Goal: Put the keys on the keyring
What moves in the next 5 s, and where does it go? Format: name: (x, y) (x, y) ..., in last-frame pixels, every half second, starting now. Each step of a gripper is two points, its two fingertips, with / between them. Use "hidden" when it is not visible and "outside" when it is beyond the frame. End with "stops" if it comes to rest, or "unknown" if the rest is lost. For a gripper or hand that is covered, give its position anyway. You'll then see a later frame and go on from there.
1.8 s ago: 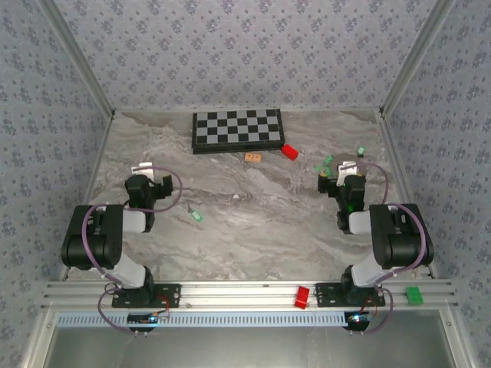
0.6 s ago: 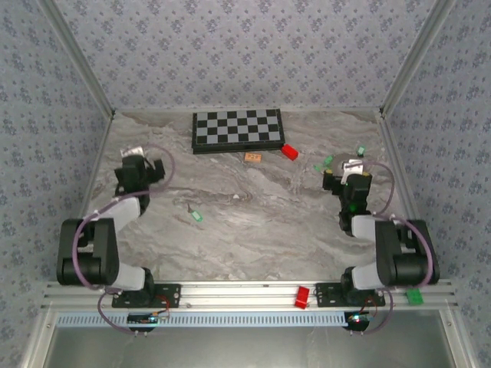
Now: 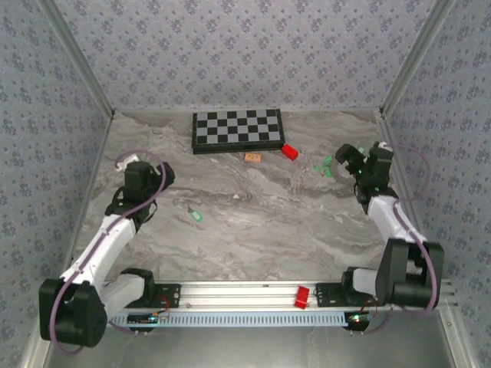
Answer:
large metal keyring with green key tags: (345, 168) (345, 168) (345, 168) (308, 176) (277, 198) (271, 204) (271, 205) (271, 205) (272, 205) (275, 206) (277, 206)
robot's left gripper: (141, 182)/(165, 168) (179, 184)/(204, 180) (181, 181)/(207, 178) (181, 181)/(207, 178) (182, 181)/(208, 178) (185, 181)/(210, 179) (191, 183)/(216, 182) stops
robot's right gripper: (345, 149)/(365, 164) (319, 142)/(339, 156) (313, 150)/(333, 163) (272, 169)/(294, 177) (237, 199)/(261, 201) (260, 184)/(278, 187) (275, 182)/(284, 185) (275, 182)/(284, 185) (275, 182)/(284, 186) (281, 190)/(290, 194) (287, 188)/(297, 192)

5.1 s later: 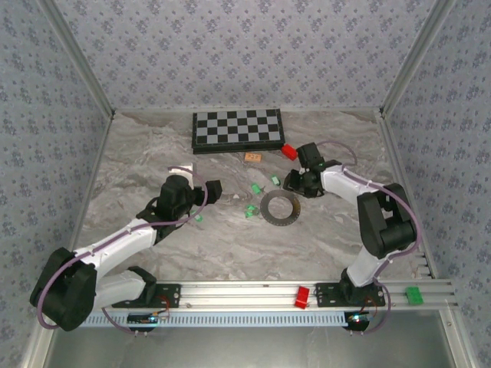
large metal keyring with green key tags: (278, 206) (278, 206) (276, 206) (276, 201) (277, 178) (271, 174) (260, 171) (253, 172) (253, 177) stops
robot's left gripper: (194, 182)/(218, 182) (194, 182)/(218, 182) (194, 183)/(219, 183) (194, 183)/(219, 183) (188, 173)/(213, 172) (210, 149)/(226, 154) (237, 144)/(243, 147) (254, 146)/(257, 148) stops
robot's right gripper: (288, 187)/(298, 190) (291, 188)/(297, 190) (292, 189)/(294, 189) (291, 183)/(291, 183) (281, 159)/(281, 159) (278, 141)/(278, 141) (265, 143)/(265, 143) (262, 143)/(262, 143) (262, 143)/(262, 143) (265, 142)/(267, 139) (284, 146)/(287, 144)

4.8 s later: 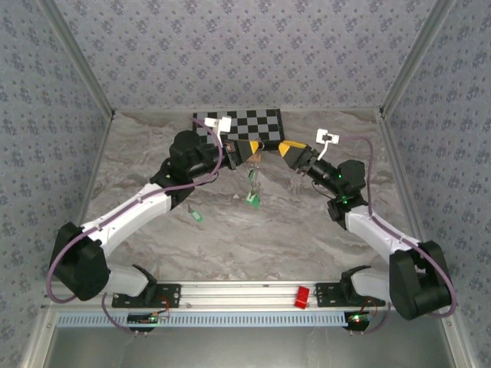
large metal keyring with green key tags: (255, 174) (254, 179) (254, 184) (254, 187) (254, 181) (255, 185) (253, 184) (252, 188) (256, 189) stops
robot's left gripper: (258, 144)/(258, 144) (257, 146)/(257, 146) (257, 154)/(257, 154) (259, 161)/(259, 161) (259, 164)/(259, 164) (259, 165)/(259, 165) (259, 165)/(259, 165) (252, 157)/(257, 164) (251, 170)/(259, 178) (257, 180)/(260, 183) (259, 181)/(260, 183)
robot's right gripper: (281, 144)/(284, 142) (281, 150)/(285, 149) (271, 153)/(275, 149) (263, 162)/(265, 159) (262, 165)/(263, 163) (261, 167)/(262, 165) (262, 166)/(262, 166) (263, 171)/(263, 171) (268, 165)/(268, 165) stops

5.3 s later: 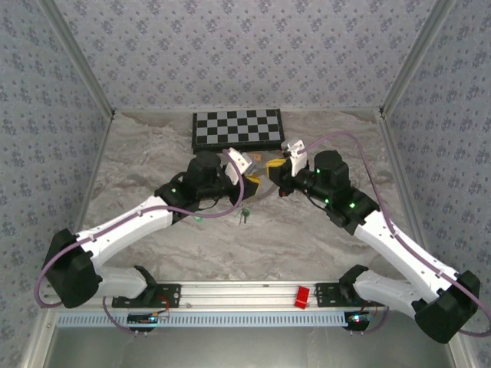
large metal keyring with green key tags: (257, 187) (255, 189) (252, 180) (250, 175) (248, 172) (250, 171) (253, 170) (252, 171) (249, 171) (251, 169) (247, 172)
robot's left gripper: (260, 182)/(261, 183) (261, 181)/(266, 189) (249, 164)/(256, 172) (240, 148)/(243, 150) (245, 148)/(247, 150) (248, 147)/(248, 147) (249, 144)/(249, 145) (250, 147)/(251, 148) (249, 147)/(250, 149) (241, 143)/(244, 147) (246, 146)/(247, 148)
robot's right gripper: (268, 164)/(268, 164) (267, 166)/(267, 166) (270, 152)/(270, 152) (258, 149)/(258, 149) (253, 145)/(253, 145) (253, 144)/(253, 144) (253, 142)/(253, 142) (249, 145)/(249, 145) stops

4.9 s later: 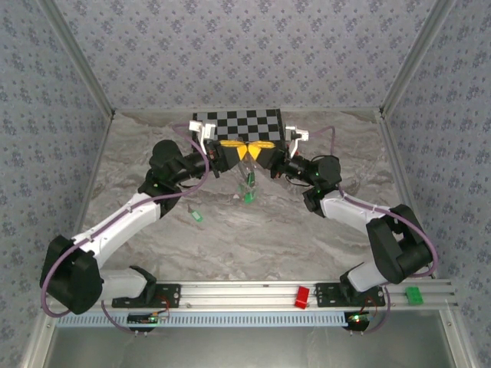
large metal keyring with green key tags: (246, 172) (249, 171) (249, 177) (249, 183) (249, 186) (248, 189) (249, 187) (251, 176) stops
robot's left gripper: (245, 146)/(247, 148) (247, 147)/(247, 147) (248, 156)/(248, 156) (246, 165)/(246, 166) (248, 170)/(248, 170) (248, 171)/(248, 171) (247, 163)/(250, 168) (241, 152)/(244, 155) (246, 149)/(249, 152) (249, 152)/(252, 155) (252, 155)/(252, 155)
robot's right gripper: (250, 145)/(250, 145) (250, 145)/(251, 145) (265, 145)/(267, 142) (257, 165)/(259, 160) (253, 173)/(254, 169) (250, 172)/(250, 170) (250, 168)/(250, 168) (257, 153)/(257, 153) (256, 151)/(256, 151) (255, 154)/(255, 154) (255, 155)/(255, 155)

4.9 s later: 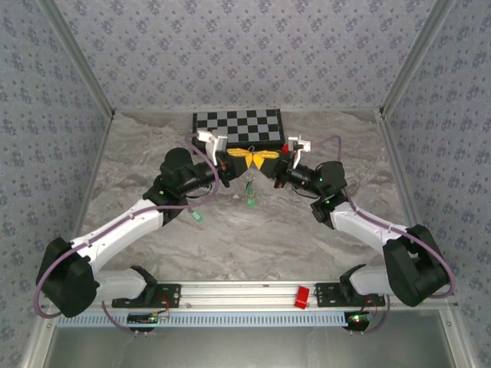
robot's left gripper: (251, 154)/(253, 156) (253, 155)/(253, 155) (254, 157)/(254, 158) (254, 158)/(254, 158) (252, 154)/(252, 154) (252, 154)/(252, 154) (252, 154)/(252, 154) (251, 154)/(251, 154) (251, 153)/(251, 153) (239, 145)/(246, 153) (244, 151)/(249, 154)

